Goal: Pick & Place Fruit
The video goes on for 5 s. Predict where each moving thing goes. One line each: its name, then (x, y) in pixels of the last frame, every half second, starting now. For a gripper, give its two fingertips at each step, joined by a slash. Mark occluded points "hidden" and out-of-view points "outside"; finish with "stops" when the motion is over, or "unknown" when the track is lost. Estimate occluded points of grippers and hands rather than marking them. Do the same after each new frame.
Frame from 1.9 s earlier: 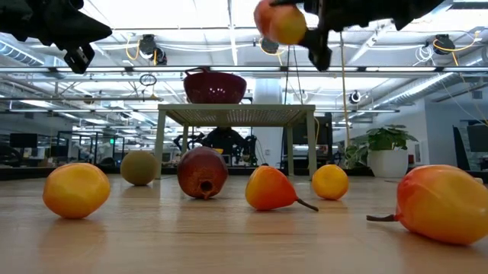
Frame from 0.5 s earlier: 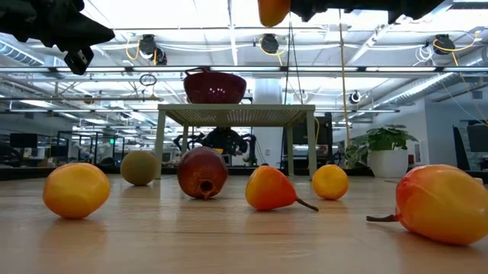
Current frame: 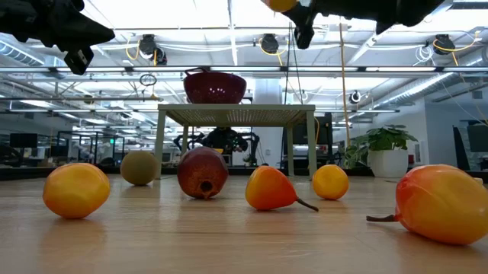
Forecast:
red and yellow mango: (278, 0) hidden hidden hidden (273, 11) (261, 27) (244, 17) (239, 11) stops
robot's left gripper: (114, 35)/(113, 33) (114, 35)/(113, 33) (114, 35)/(113, 33) (116, 36)/(115, 34) (134, 22)/(131, 9) (166, 28)/outside (191, 27)/outside (215, 21)/outside (237, 16)/outside (238, 21)/outside (238, 19)/outside
robot's right gripper: outside outside outside outside outside/(262, 21) (253, 14)/(251, 38) outside/(232, 25) outside/(230, 23) stops

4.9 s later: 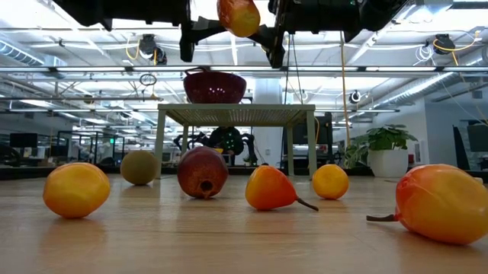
red and yellow mango: (239, 12) (238, 17) (230, 27) (208, 32) (206, 41) (212, 50) (214, 58) (214, 66) (214, 73) (213, 77) (212, 78)
robot's left gripper: (238, 19)/outside (238, 19)/outside (230, 27)/(232, 7) (203, 34)/(208, 18) (204, 39)/(213, 29) (211, 49)/(221, 43) (216, 59)/(226, 54) (215, 68)/(227, 61) (215, 75)/(227, 66) (214, 76)/(227, 67) (209, 79)/(222, 71)
robot's right gripper: outside/(229, 23) (234, 5)/(235, 46) (252, 5)/(249, 51) (268, 21)/(267, 41) (276, 19)/(276, 20) (298, 27)/(297, 27) (323, 12)/(323, 12) (333, 13)/(333, 13) stops

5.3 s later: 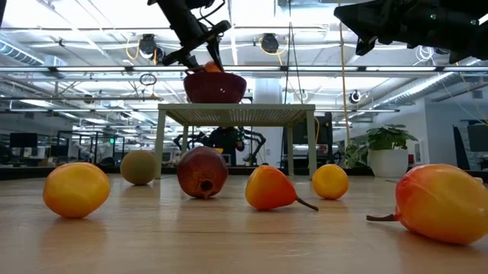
robot's left gripper: (209, 79)/(222, 71) (213, 88)/(227, 80) (214, 89)/(228, 81) (212, 90)/(231, 79) (211, 74)/(229, 58) (206, 38)/(220, 19) (184, 26)/(194, 8) (170, 16)/outside (164, 9)/outside (153, 1)/outside (140, 22)/(161, 3)

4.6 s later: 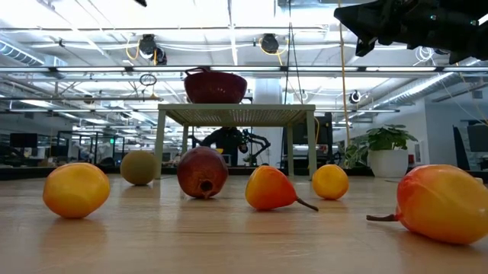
yellow-orange oval fruit: (76, 190) (76, 190) (76, 190) (76, 190) (76, 190) (76, 190) (76, 190) (76, 190) (81, 190) (143, 185) (163, 183)
robot's left gripper: (146, 8)/outside (146, 24)/(167, 1) (151, 22)/outside (95, 73)/(73, 23) (36, 142)/(20, 109) outside/(54, 8) (97, 81)/(162, 52) (78, 106)/(144, 91) (82, 163)/(152, 146) (91, 138)/(154, 126) (141, 160)/(188, 148)
robot's right gripper: (333, 13)/(333, 13) (333, 13)/(333, 13) (333, 15)/(333, 15) (332, 17)/(332, 17) (332, 20)/(332, 20) stops

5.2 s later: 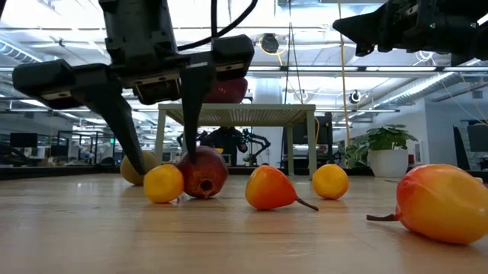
yellow-orange oval fruit: (163, 183) (162, 183) (161, 183) (158, 184) (154, 179) (151, 170) (128, 40) (164, 5) (192, 13) (213, 27) hidden
robot's left gripper: (147, 171)/(194, 160) (138, 177)/(185, 166) (139, 192)/(186, 182) (136, 197)/(183, 188) (145, 196)/(179, 189) (139, 178)/(170, 171) (133, 52)/(153, 39) (172, 11)/(180, 1) (194, 27)/(203, 26) (222, 43)/(230, 42) (211, 68)/(219, 66)

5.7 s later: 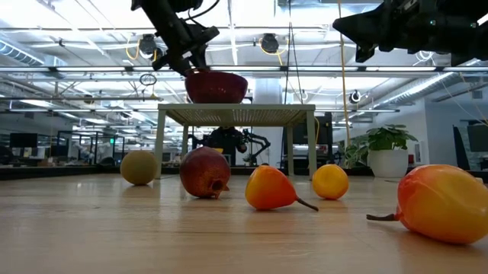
robot's left gripper: (202, 83)/(210, 79) (202, 83)/(209, 80) (201, 83)/(212, 78) (209, 46)/(220, 38) (205, 34)/(212, 24) outside outside outside (163, 12)/outside (130, 28)/(112, 2) (102, 26)/outside
robot's right gripper: (332, 23)/(332, 24) (332, 23)/(332, 23) (332, 23)/(332, 23) (332, 23)/(332, 23) (332, 24)/(331, 24) (332, 24)/(331, 24) (332, 24)/(332, 24) (344, 5)/(344, 5) (332, 2)/(332, 3) outside (318, 12)/(317, 13)

